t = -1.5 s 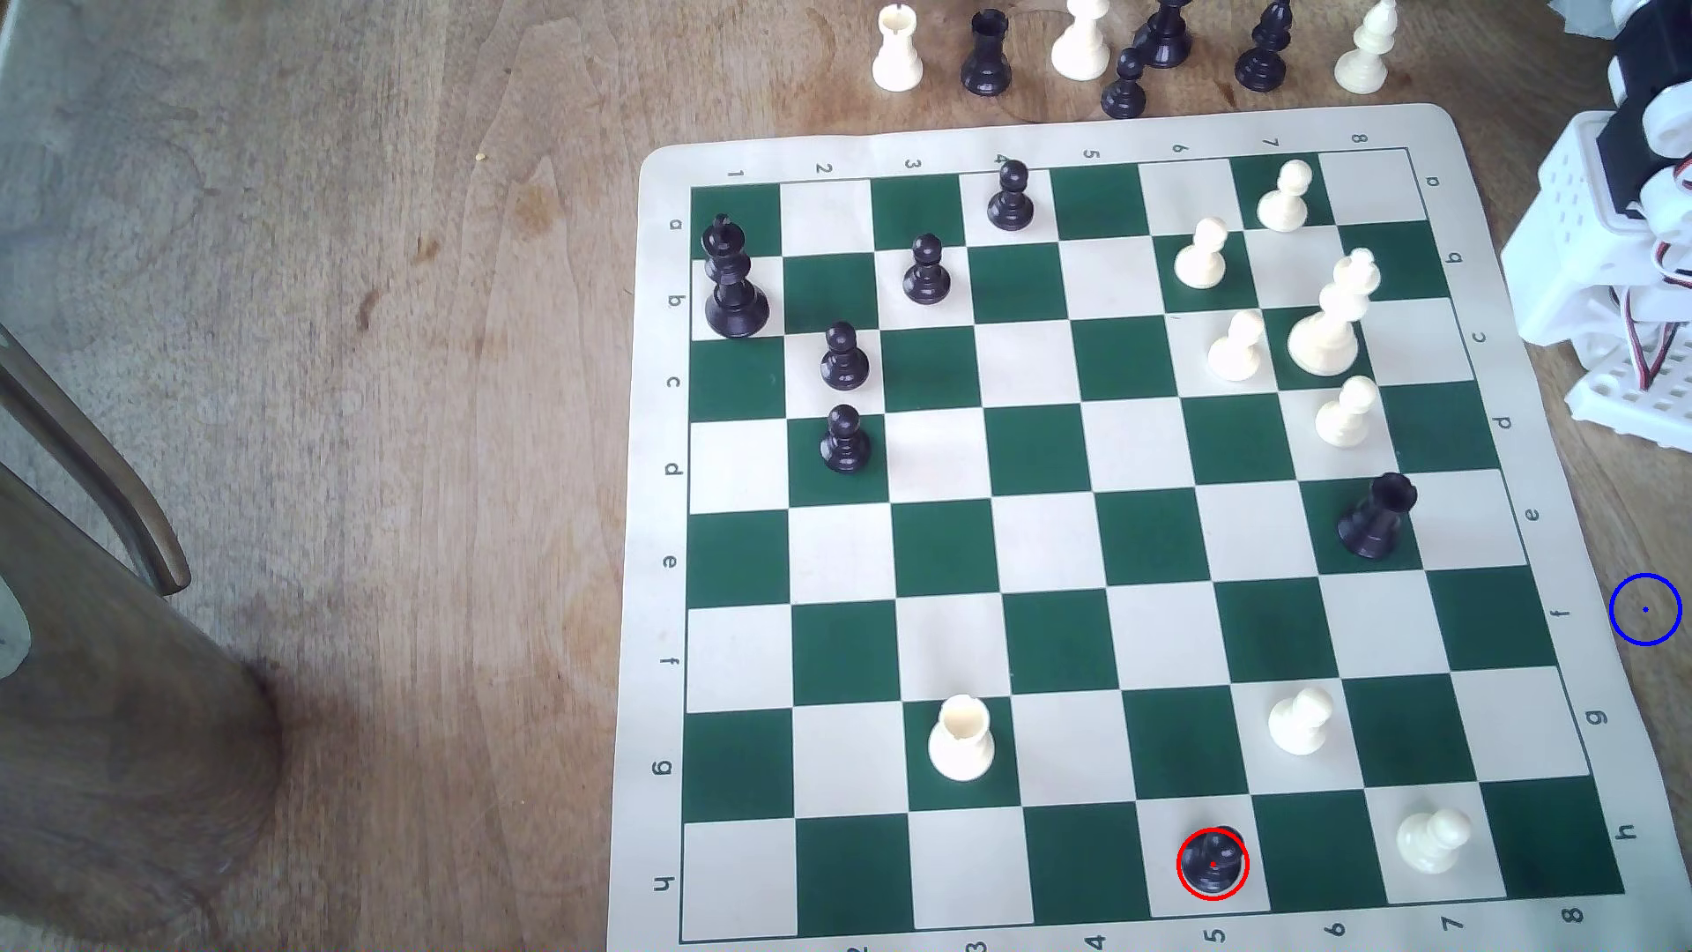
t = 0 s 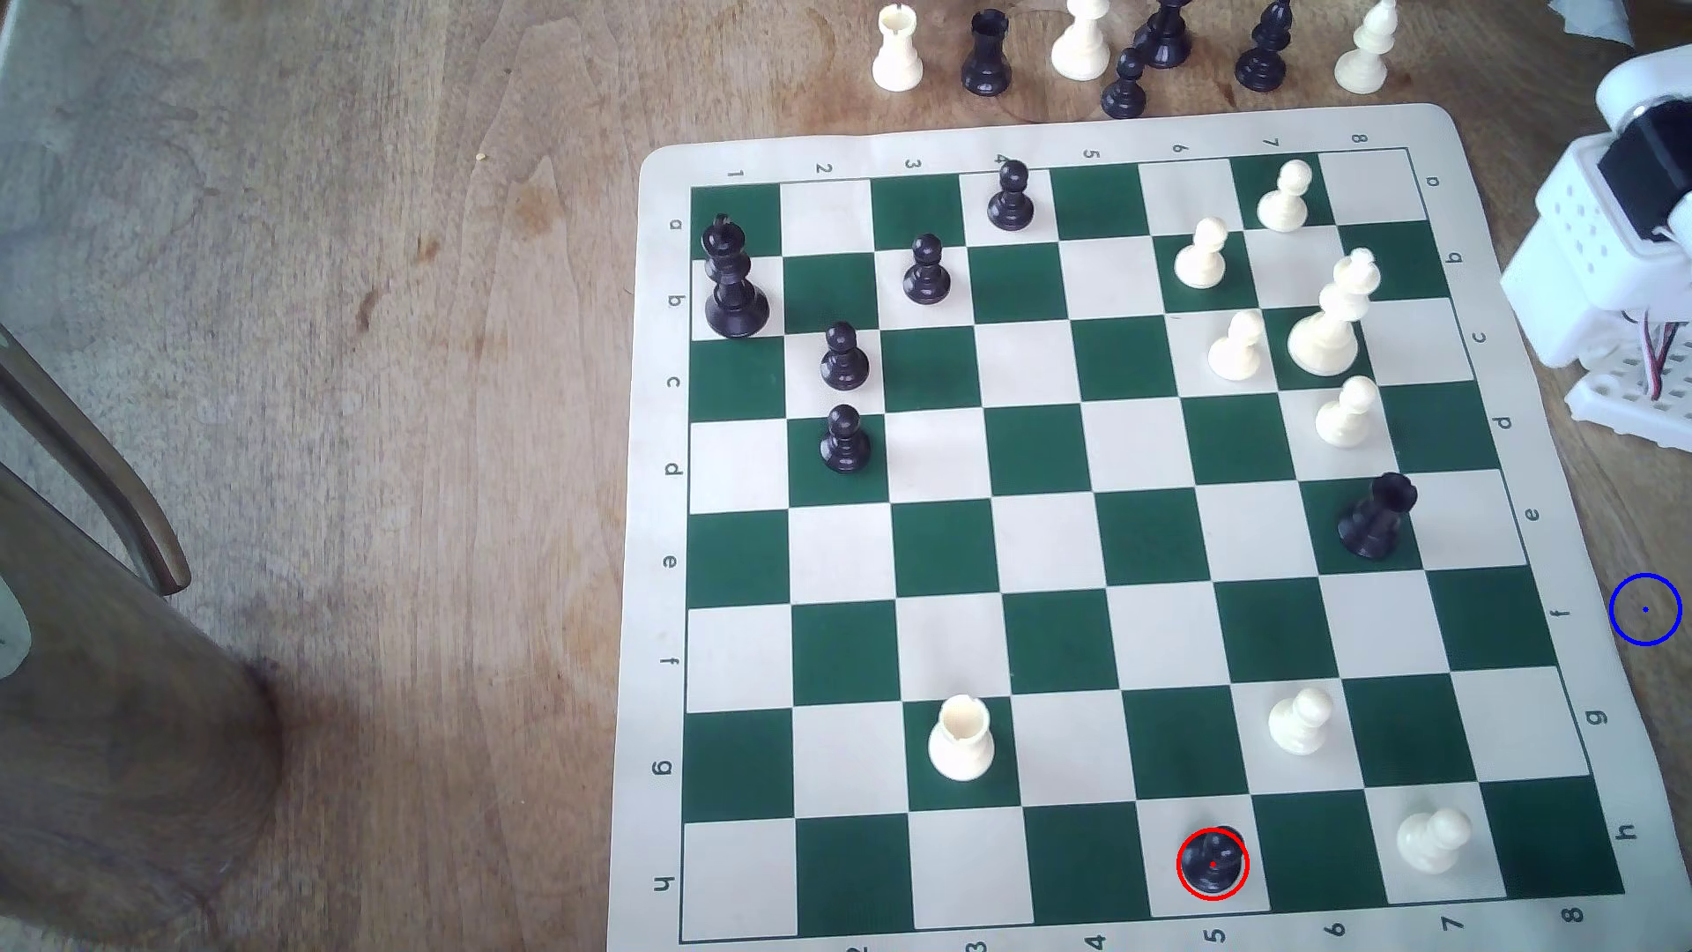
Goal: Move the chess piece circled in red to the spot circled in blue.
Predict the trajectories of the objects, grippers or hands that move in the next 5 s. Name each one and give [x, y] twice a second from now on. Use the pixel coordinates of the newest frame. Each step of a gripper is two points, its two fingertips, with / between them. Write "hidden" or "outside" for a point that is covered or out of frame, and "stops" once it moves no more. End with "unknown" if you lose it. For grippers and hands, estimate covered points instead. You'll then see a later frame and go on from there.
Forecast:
black pawn: [1211, 862] [1211, 862] [1211, 862] [1211, 862] [1211, 862] [1210, 862] [1203, 853] [1176, 809] [1150, 764] [1201, 721] [1367, 680]
gripper: outside [1230, 547]/[1231, 547] [1215, 751]/[1225, 776] [1192, 820]/[1215, 873] [1187, 824]/[1208, 875] [1205, 839]/[1228, 890] [1197, 851]/[1216, 893] [1200, 846]/[1216, 882] [1204, 847]/[1212, 864] [1144, 524]/[1151, 542] [1378, 502]/[1387, 518]

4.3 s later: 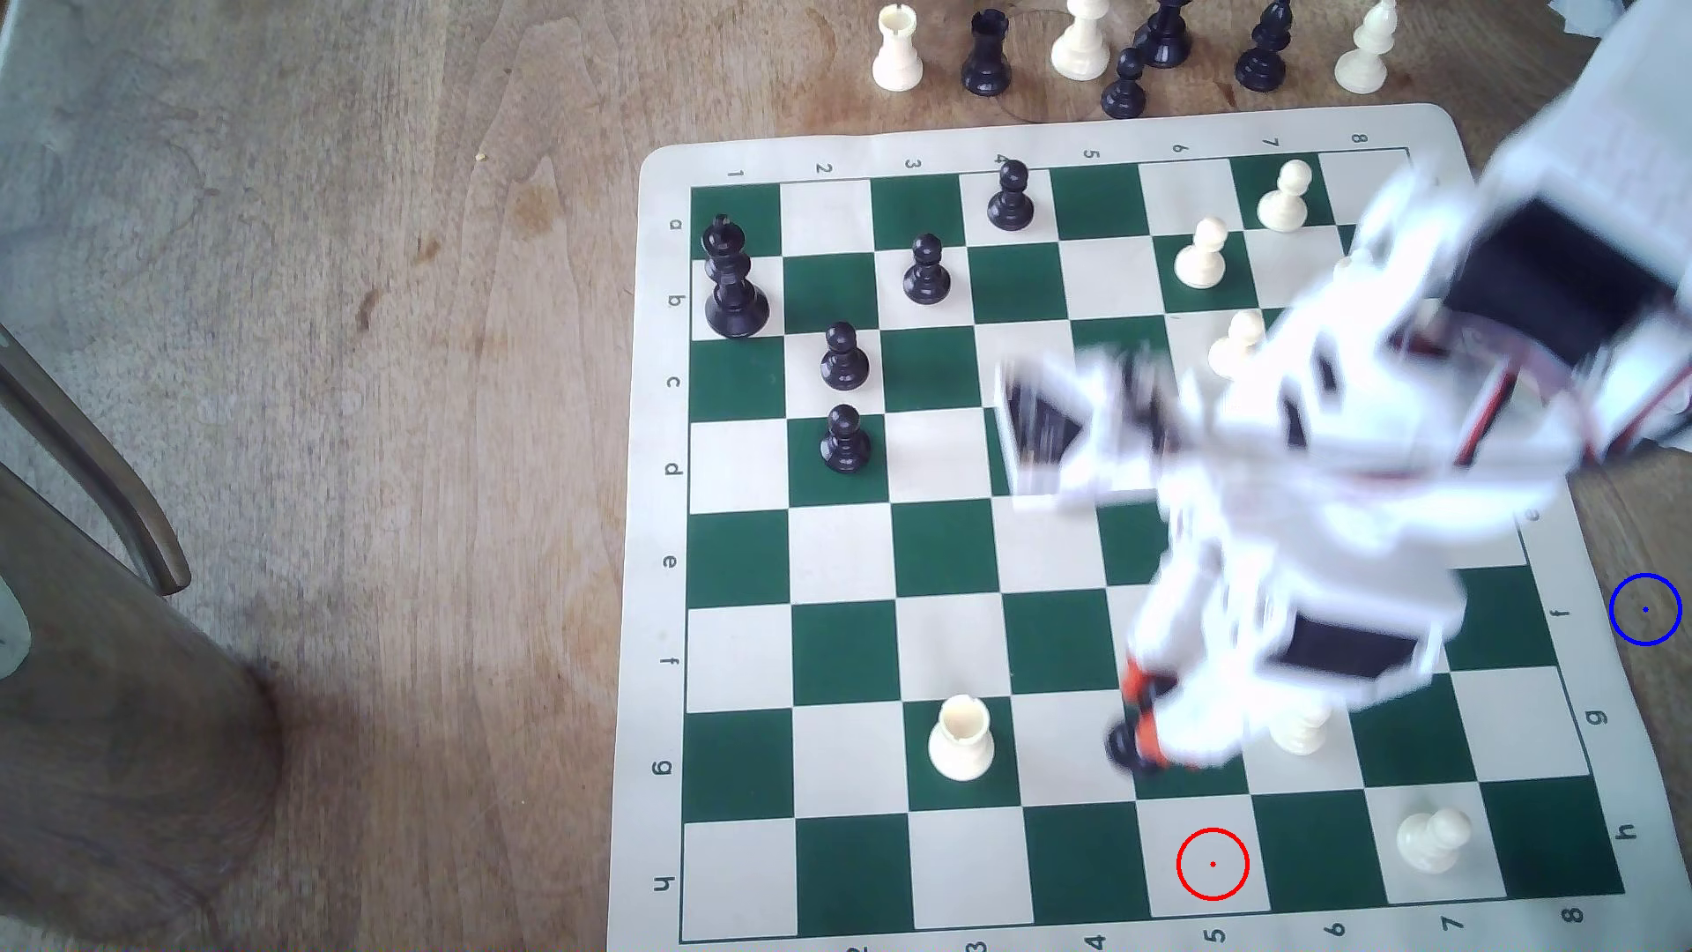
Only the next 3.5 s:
black pawn: [1134, 738] [1300, 697] [1433, 664] hidden hidden [1652, 619] stops
gripper: [1132, 712]/[1140, 730] [1300, 451]/[1307, 467] [1471, 720]/[1485, 735] [1592, 722]/[1609, 734] [1647, 637]/[1664, 647] [1662, 630]/[1679, 639] [1649, 617]/[1665, 626] [1650, 618]/outside

